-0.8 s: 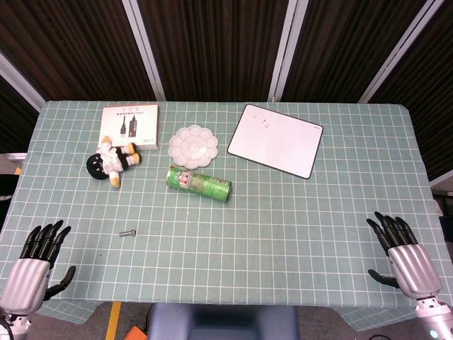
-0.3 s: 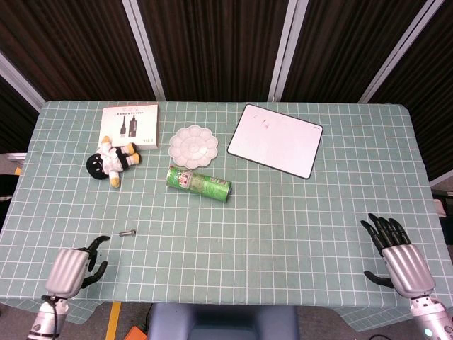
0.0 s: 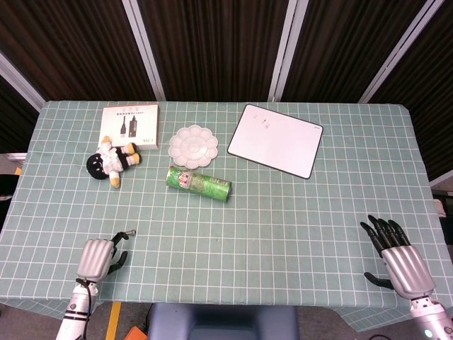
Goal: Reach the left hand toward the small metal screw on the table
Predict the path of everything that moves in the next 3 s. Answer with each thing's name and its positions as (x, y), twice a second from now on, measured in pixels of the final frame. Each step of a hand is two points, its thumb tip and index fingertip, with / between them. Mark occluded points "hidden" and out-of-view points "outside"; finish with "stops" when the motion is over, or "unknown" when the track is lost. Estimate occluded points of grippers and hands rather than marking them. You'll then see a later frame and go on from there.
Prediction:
left hand: (126, 252)/(127, 238) (122, 245)/(123, 233) (122, 239)/(122, 231) (124, 236)/(123, 231) (125, 234)/(123, 229) (132, 232)/(130, 227) (129, 232)/(130, 211)

